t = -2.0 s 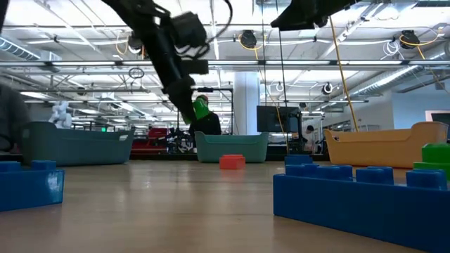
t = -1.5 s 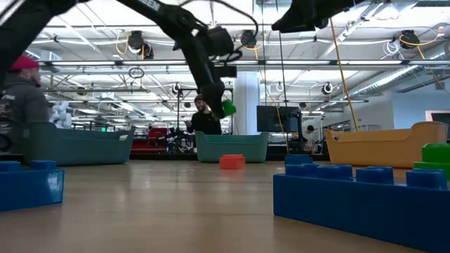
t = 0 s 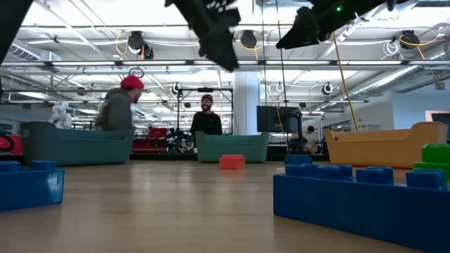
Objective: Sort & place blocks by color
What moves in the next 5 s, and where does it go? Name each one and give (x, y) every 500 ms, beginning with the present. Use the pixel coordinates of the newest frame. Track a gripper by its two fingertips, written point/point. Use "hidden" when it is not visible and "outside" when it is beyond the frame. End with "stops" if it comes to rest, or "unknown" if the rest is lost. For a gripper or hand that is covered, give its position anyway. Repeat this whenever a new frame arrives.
blue block: (298, 161) (298, 161) (298, 161) (298, 161) (298, 161) (292, 161) (276, 139) (247, 86) (240, 63) (237, 57) (236, 56)
robot's left gripper: (232, 71)/(238, 67) (234, 53)/(238, 47) (225, 68)/(230, 63) (227, 57)/(232, 51) (229, 59)/(233, 54) (230, 55)/(234, 51) (228, 61)/(231, 58) (227, 57)/(228, 52) (225, 59)/(226, 54) (223, 63)/(227, 54) (227, 55)/(230, 45)
robot's right gripper: (279, 46)/(286, 47) (279, 60)/(286, 63) (269, 100)/(277, 102) (285, 125)/(295, 127) (291, 147)/(308, 149) (295, 163)/(309, 160) (295, 160)/(299, 158) (260, 95)/(263, 95) (250, 70)/(252, 71) (244, 65)/(246, 66) (244, 65)/(246, 67)

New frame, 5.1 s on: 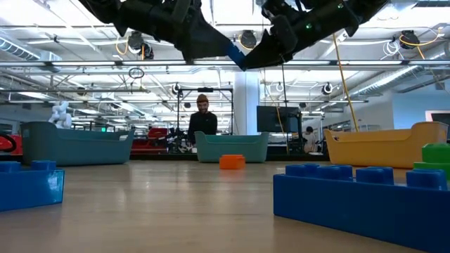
blue block: (236, 56) (236, 56) (209, 82) (141, 100) (105, 138) (107, 139) (108, 139) (109, 139) (97, 139) (85, 140) (76, 140)
robot's left gripper: (228, 52)/(230, 42) (232, 50)/(233, 43) (205, 74)/(209, 72) (141, 94)/(147, 94) (111, 102)/(122, 105) (125, 103)/(135, 104) (155, 86)/(160, 85) (104, 122)/(111, 127) (101, 136)/(109, 139) (83, 129)/(89, 133) (75, 134)/(82, 139)
robot's right gripper: (244, 65)/(245, 67) (243, 65)/(244, 67) (243, 67)/(246, 68) (246, 71)/(250, 68) (256, 87)/(259, 85) (255, 86)/(258, 84) (262, 93)/(270, 95) (258, 89)/(265, 88) (260, 93)/(267, 91) stops

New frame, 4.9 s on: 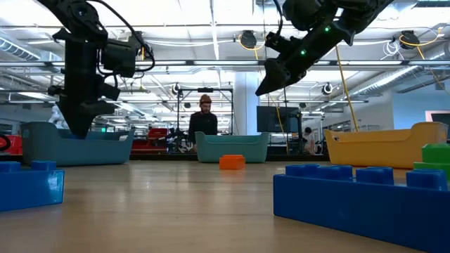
orange block: (232, 162) (232, 162) (232, 162) (232, 162) (232, 162) (232, 162) (236, 162) (272, 163) (294, 163) (292, 163) (288, 162)
robot's left gripper: (75, 135)/(81, 139) (113, 137)/(120, 138) (123, 127)/(129, 127) (179, 103)/(183, 98) (183, 96)/(186, 93) (180, 100)/(182, 98) (180, 100)/(182, 97) (180, 99)/(182, 97) (180, 99)/(182, 96) (179, 104)/(182, 102) (187, 97)/(189, 94)
robot's right gripper: (260, 92)/(268, 91) (260, 92)/(268, 90) (260, 93)/(268, 90) (267, 102)/(270, 101) (254, 118)/(247, 116) (243, 139)/(234, 136) (245, 156)/(235, 152) (286, 156)/(278, 156) (289, 130)/(294, 131) (290, 141)/(310, 144) (286, 151)/(309, 157)

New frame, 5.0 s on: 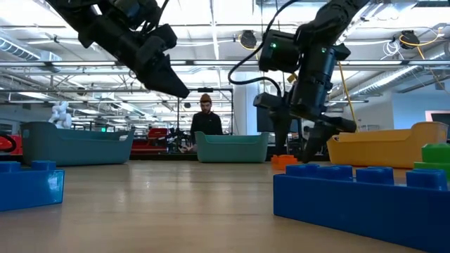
orange block: (288, 162) (295, 162) (306, 153) (337, 118) (361, 127) hidden hidden hidden hidden hidden hidden
green block: (437, 164) (437, 164) (437, 164) (437, 164) (437, 164) (437, 164) (437, 164) (437, 164) (437, 164) (428, 164) (310, 105)
robot's left gripper: (188, 97)/(189, 94) (191, 93)/(192, 90) (195, 87)/(197, 83) (193, 90)/(195, 86) (191, 90)/(193, 85) (188, 86)/(190, 79) (195, 68)/(195, 59) (205, 58)/(207, 51) (205, 63)/(208, 57) (203, 67)/(206, 61) (208, 52)/(211, 47)
robot's right gripper: (287, 153)/(310, 158) (308, 163)/(327, 164) (315, 162)/(324, 162) (316, 117)/(325, 117) (371, 99)/(383, 96) (384, 109)/(394, 102) (368, 88)/(368, 95) (440, 90)/(419, 106) outside/(426, 138) (448, 175)/(417, 172) (299, 110)/(295, 105)

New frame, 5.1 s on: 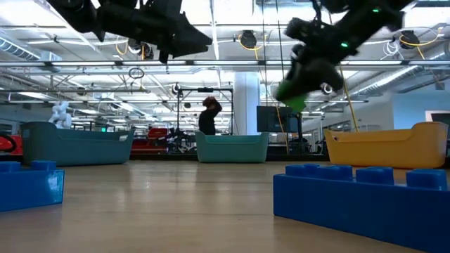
green block: (292, 96) (265, 83) (252, 103) (252, 139) hidden hidden hidden hidden hidden hidden hidden
robot's left gripper: (209, 49)/(212, 43) (208, 49)/(211, 44) (207, 62)/(210, 58) (205, 69)/(209, 63) (206, 72)/(210, 65) (216, 44)/(216, 32) (211, 53)/(210, 42) (174, 102)/(171, 96) (174, 89)/(171, 85) (198, 62)/(202, 60) (189, 75)/(192, 78)
robot's right gripper: (285, 99)/(283, 95) (255, 77)/(257, 76) (245, 96)/(248, 94) (246, 97)/(251, 97) (245, 78)/(252, 85) (246, 44)/(249, 51) (267, 88)/(265, 92) (359, 81)/(338, 90) outside/(402, 70) outside outside

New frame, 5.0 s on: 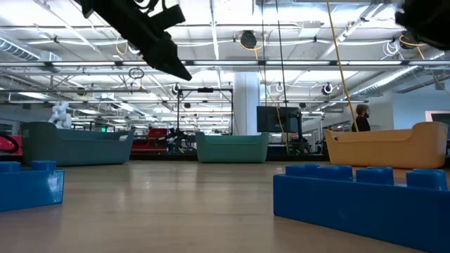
green block: hidden hidden hidden hidden (319, 86) (266, 88) (250, 90) (246, 92) (248, 101) (251, 108) (252, 139)
robot's left gripper: (189, 75)/(192, 78) (189, 77)/(191, 80) (187, 79)/(189, 81) (188, 78)/(190, 80) (194, 74)/(195, 75) (198, 69)/(199, 70) stops
robot's right gripper: outside outside outside outside (343, 85)/(349, 87) (267, 87)/(272, 87) (255, 92)/(259, 92) (250, 91)/(254, 91) (251, 102)/(255, 103) (254, 110)/(259, 111) (254, 107)/(265, 108)

